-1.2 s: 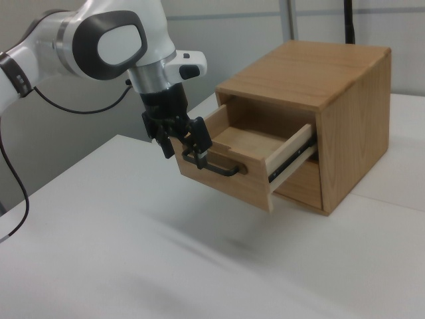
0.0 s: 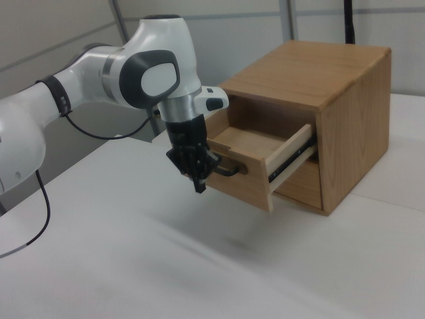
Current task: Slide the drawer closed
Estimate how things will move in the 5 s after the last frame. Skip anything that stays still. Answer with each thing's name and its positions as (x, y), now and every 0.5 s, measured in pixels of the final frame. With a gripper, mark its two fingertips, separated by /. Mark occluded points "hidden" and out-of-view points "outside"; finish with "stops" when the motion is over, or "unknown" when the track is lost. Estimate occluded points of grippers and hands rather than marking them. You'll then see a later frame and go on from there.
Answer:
wooden drawer with black handle: (243, 152) (243, 152) (259, 138) (275, 125) (284, 118) stops
gripper: (203, 191)/(202, 191) (215, 178)/(214, 178) (230, 161)/(230, 161) (259, 144)/(259, 144) (274, 140)/(274, 140) (268, 145)/(268, 145) (235, 149)/(235, 149) (191, 164)/(190, 164) (195, 168)/(178, 164) (202, 166)/(171, 159) (203, 167)/(173, 159)

